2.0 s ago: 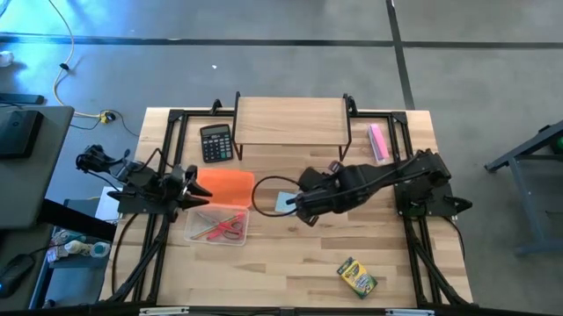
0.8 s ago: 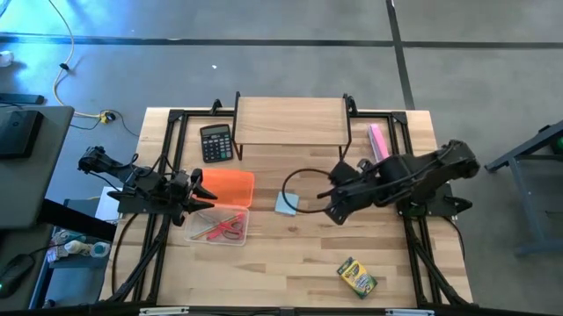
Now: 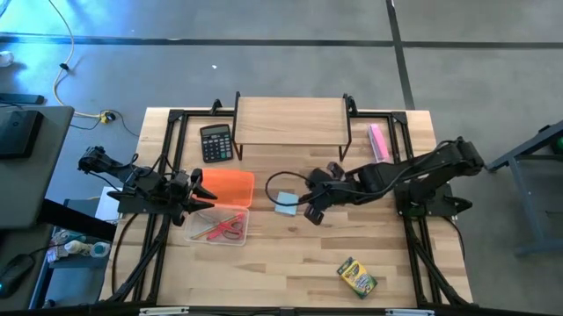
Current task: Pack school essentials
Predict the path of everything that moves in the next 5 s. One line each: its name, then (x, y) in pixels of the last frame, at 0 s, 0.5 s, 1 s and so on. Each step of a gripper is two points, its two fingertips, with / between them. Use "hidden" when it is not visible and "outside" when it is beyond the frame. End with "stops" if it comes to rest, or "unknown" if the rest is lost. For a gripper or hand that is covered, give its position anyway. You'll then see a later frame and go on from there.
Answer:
light blue sticky note pad: (286, 203) (286, 203) (286, 203) (286, 203) (286, 203) (286, 203) (286, 203) (286, 203) (282, 205) (271, 208) (255, 210)
robot's right gripper: (304, 196)/(308, 189) (300, 195)/(301, 186) (285, 200)/(287, 181) (284, 208)/(287, 186) (286, 212)/(288, 191) (285, 214)/(287, 193) (286, 215)/(289, 194) (287, 213)/(290, 196) (285, 216)/(288, 199) (268, 218)/(271, 200) (246, 216)/(249, 197)

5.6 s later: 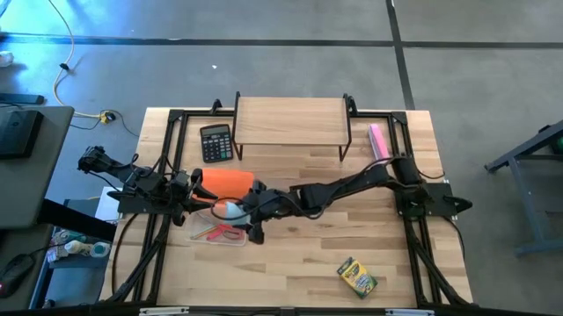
light blue sticky note pad: (237, 212) (235, 215) (233, 217) (230, 220) stops
robot's right gripper: (233, 225)/(235, 205) (233, 230)/(236, 210) (230, 229)/(233, 211) (229, 228)/(232, 207) (229, 227)/(233, 206) (235, 219)/(241, 198) (255, 203)/(265, 180) (287, 209)/(297, 186) (307, 224)/(320, 202) (321, 236)/(339, 218) (343, 258)/(360, 238)

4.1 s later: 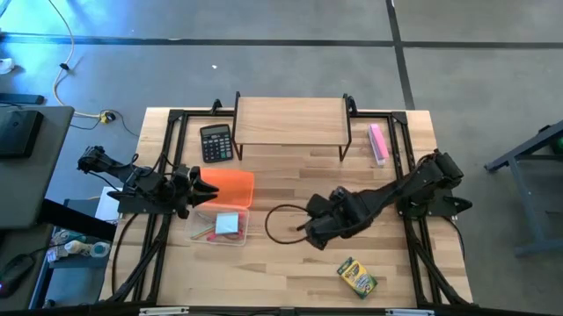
yellow and green crayon box: (357, 277) (357, 277) (357, 277) (357, 277) (357, 277) (357, 277) (356, 277) (352, 274) (326, 262) (289, 236) (252, 209)
robot's right gripper: (311, 226)/(325, 205) (324, 237)/(344, 221) (348, 261)/(365, 240) (355, 278)/(370, 258) (351, 286)/(365, 267) (351, 287)/(364, 268) (349, 287)/(363, 269) (347, 282)/(360, 267) (325, 271)/(338, 256) (289, 247)/(301, 231) (252, 223)/(260, 205)

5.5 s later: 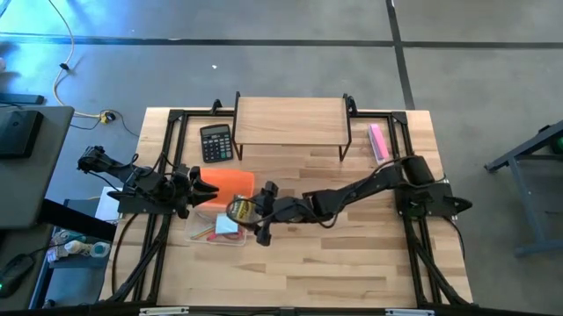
yellow and green crayon box: (242, 210) (237, 213) (236, 215) (233, 214) (229, 219) stops
robot's right gripper: (241, 223)/(245, 202) (235, 225)/(238, 205) (234, 228)/(236, 208) (233, 226)/(234, 206) (233, 230)/(233, 205) (230, 229)/(235, 206) (236, 217)/(248, 197) (243, 216)/(262, 206) (246, 225)/(265, 217) (246, 221)/(263, 216) (250, 220)/(266, 217)

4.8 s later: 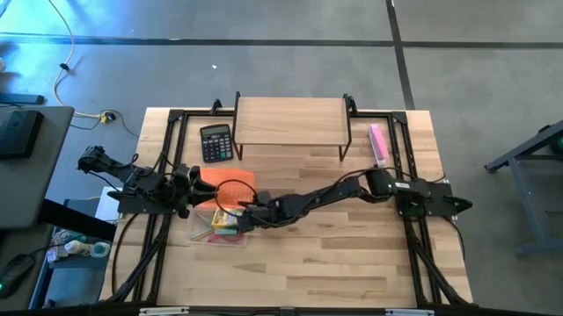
light blue sticky note pad: (225, 225) (235, 226) (238, 226) (250, 227) (263, 230) (276, 233) hidden hidden hidden (281, 233) (281, 233)
yellow and green crayon box: (228, 219) (236, 219) (239, 220) (251, 220) (264, 223) (278, 225) stops
clear pencil box with orange lid: (221, 207) (227, 209) (229, 210) (240, 212) (255, 212) (269, 212) stops
robot's right gripper: (246, 222)/(262, 218) (255, 220)/(271, 217) (258, 223)/(272, 220) (269, 221)/(277, 219) (286, 219)/(290, 218) (300, 227)/(302, 227) (302, 231)/(304, 230) (303, 232)/(309, 232) (304, 227)/(311, 226) (305, 216)/(312, 215) (307, 190)/(314, 188)

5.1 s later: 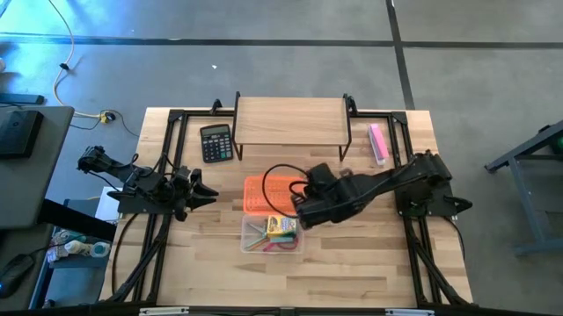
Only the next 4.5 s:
robot's left gripper: (218, 195)/(216, 201) (218, 188)/(216, 193) (214, 177)/(213, 181) (208, 164)/(207, 169) (222, 165)/(222, 172) (244, 193)/(244, 199) (254, 219)/(256, 225) (251, 245)/(253, 252) (243, 259)/(245, 265) (242, 261)/(245, 267)
robot's right gripper: (308, 185)/(315, 182) (322, 158)/(329, 153) (341, 138)/(347, 132) (335, 147)/(339, 140) (322, 161)/(323, 154) (314, 176)/(315, 170) (312, 182)/(315, 172) (302, 181)/(306, 171) (302, 173)/(306, 164) (300, 175)/(305, 166)

